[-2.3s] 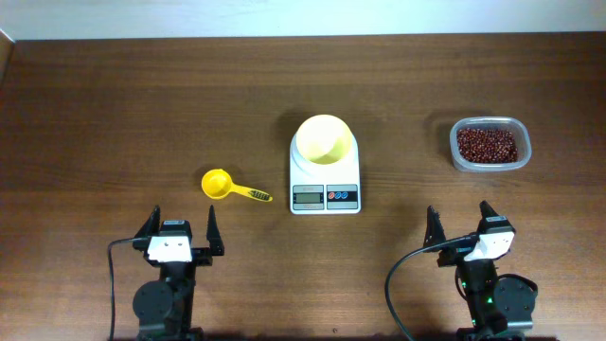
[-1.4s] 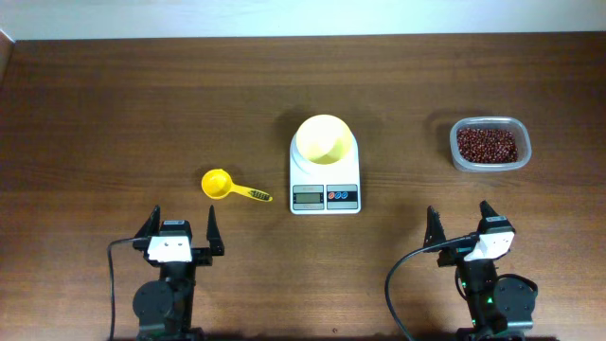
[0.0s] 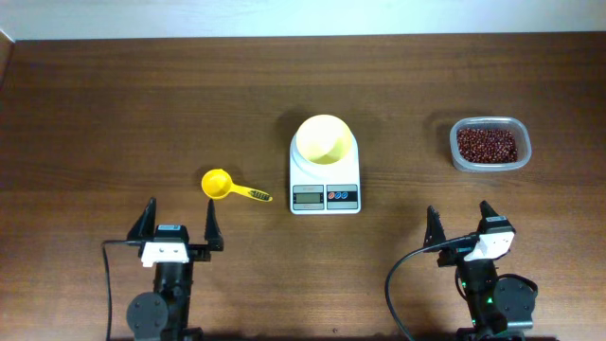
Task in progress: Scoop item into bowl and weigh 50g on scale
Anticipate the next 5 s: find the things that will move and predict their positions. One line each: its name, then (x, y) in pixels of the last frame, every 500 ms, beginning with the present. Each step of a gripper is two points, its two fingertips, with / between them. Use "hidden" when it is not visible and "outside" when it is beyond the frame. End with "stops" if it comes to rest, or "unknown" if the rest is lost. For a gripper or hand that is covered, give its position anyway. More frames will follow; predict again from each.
yellow measuring scoop: (230, 188) (230, 188) (230, 188) (230, 188) (230, 188) (228, 188) (225, 187) (225, 177) (223, 162) (225, 167) (233, 172)
robot's left gripper: (155, 199)/(209, 200) (148, 177)/(204, 179) (156, 153)/(208, 155) (194, 140)/(237, 150) (187, 195)/(212, 175) (205, 208)/(217, 193) (206, 198)/(206, 197) (200, 173)/(200, 173) (202, 170)/(202, 170) (204, 177)/(204, 177) (205, 176)/(205, 176)
robot's right gripper: (431, 207)/(480, 202) (431, 207)/(480, 202) (431, 207)/(480, 202) (431, 207)/(480, 202) (431, 207)/(480, 202) (431, 207)/(480, 202) (431, 207)/(480, 202) (431, 207)/(480, 202) (411, 215)/(441, 208) (411, 215)/(435, 210) (383, 188)/(399, 188)

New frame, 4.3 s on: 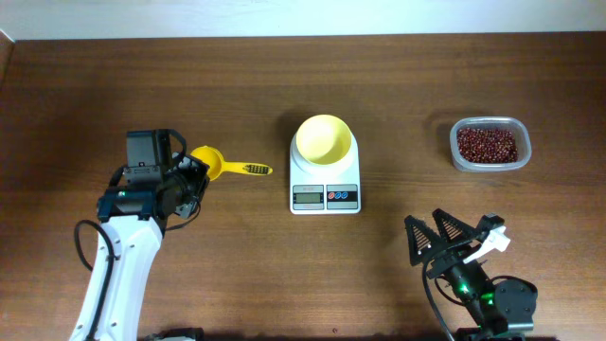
yellow measuring scoop: (223, 165) (230, 170) (237, 175) (254, 183) (287, 197) (297, 194) (300, 196) (302, 197) (302, 197) (302, 197) (307, 203)
robot's left gripper: (204, 177)/(204, 177) (204, 177)/(204, 177) (212, 181)/(212, 181) (242, 193)/(242, 193) (266, 202)/(266, 202) (276, 199)/(276, 199) (281, 201)/(281, 201) (282, 201)/(282, 201) (282, 202)/(282, 201) (264, 215)/(297, 186) (262, 207)/(293, 177)
robot's right gripper: (409, 217)/(435, 210) (405, 196)/(428, 197) (337, 198)/(347, 188) (304, 210)/(321, 200) (301, 211)/(314, 205) (305, 208)/(311, 207) (307, 208)/(309, 208) (307, 207)/(310, 207) (309, 206)/(309, 206) (309, 206)/(309, 206) (316, 206)/(316, 206)

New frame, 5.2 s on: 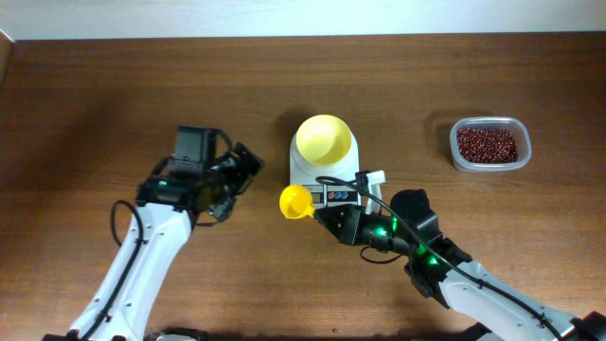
yellow measuring scoop: (307, 207) (339, 203) (372, 199) (399, 176) (428, 152) (418, 171) (426, 183) (439, 179) stops
robot's left gripper: (238, 197)/(264, 162) (218, 219)/(241, 180) (218, 219)/(241, 179) (197, 208)/(222, 170) (209, 172)/(225, 157) (276, 165)/(276, 165) (304, 166)/(304, 166) (322, 192)/(322, 192) (345, 178)/(345, 178) (337, 191)/(337, 191) (336, 193)/(336, 193)
robot's right gripper: (316, 213)/(316, 213) (346, 216)/(346, 216) (386, 211)/(387, 211) (391, 192)/(391, 192) (434, 169)/(434, 169) (425, 185)/(425, 185) (433, 194)/(433, 194) (445, 191)/(445, 191) stops

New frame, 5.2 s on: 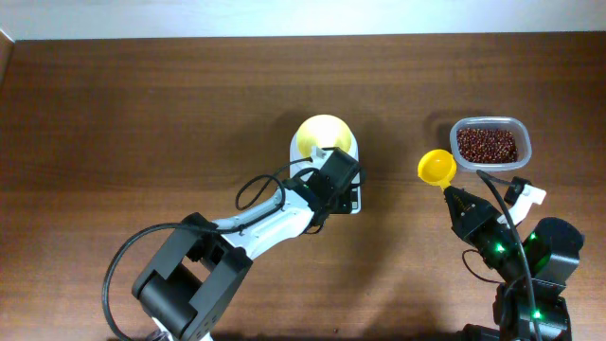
yellow measuring scoop: (442, 177) (446, 169) (453, 153) (451, 137) (435, 144) (430, 148) stops
robot's left gripper: (335, 193)/(335, 193) (334, 194)/(334, 194) (346, 193)/(346, 193) (336, 203)/(336, 203) (359, 186)/(359, 186) (359, 191)/(359, 191) (351, 189)/(372, 195) (353, 192)/(353, 192) (329, 189)/(329, 189) (327, 192)/(327, 192) (332, 192)/(332, 192)
robot's right gripper: (447, 189)/(448, 189) (446, 191)/(446, 191) (454, 178)/(455, 178) (456, 151)/(456, 151) (443, 157)/(443, 158) (439, 161)/(439, 161) stops

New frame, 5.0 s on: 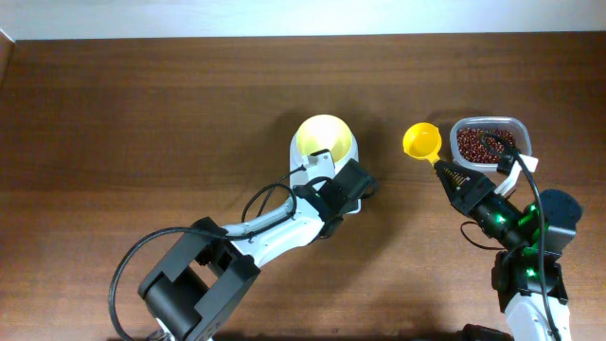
yellow measuring scoop: (429, 151) (429, 151) (429, 150) (430, 149) (428, 147) (415, 154) stops
robot's left gripper: (332, 192)/(332, 192) (333, 192)/(333, 192) (333, 195)/(333, 195) (271, 155)/(271, 155) (204, 142)/(204, 142) (211, 163)/(250, 169) (220, 169)/(252, 210) (211, 169)/(239, 211) (222, 176)/(242, 221) (225, 175)/(245, 220) (222, 169)/(242, 214)
robot's right gripper: (438, 164)/(438, 164) (437, 164)/(438, 164) (437, 164)/(438, 164) (439, 163)/(439, 163) (435, 157)/(435, 157) (424, 165)/(424, 165) (424, 165)/(424, 165) (424, 165)/(424, 165) (424, 165)/(424, 165) (420, 168)/(420, 168) (420, 168)/(420, 168)

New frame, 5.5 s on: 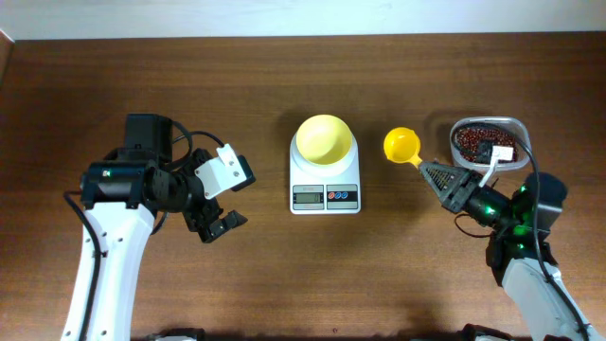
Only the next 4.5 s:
yellow measuring scoop: (411, 154) (430, 123) (481, 129) (508, 139) (492, 145) (489, 152) (489, 153) (492, 153) (495, 150) (509, 149)
robot's right gripper: (421, 165)/(421, 165) (439, 135)/(439, 135) (482, 137)/(483, 137) (506, 154)/(506, 154) (483, 159)/(483, 159) (484, 162)/(484, 162) (490, 165)/(490, 165) (496, 162)/(496, 162) (500, 159)/(500, 159) (512, 155)/(512, 155)

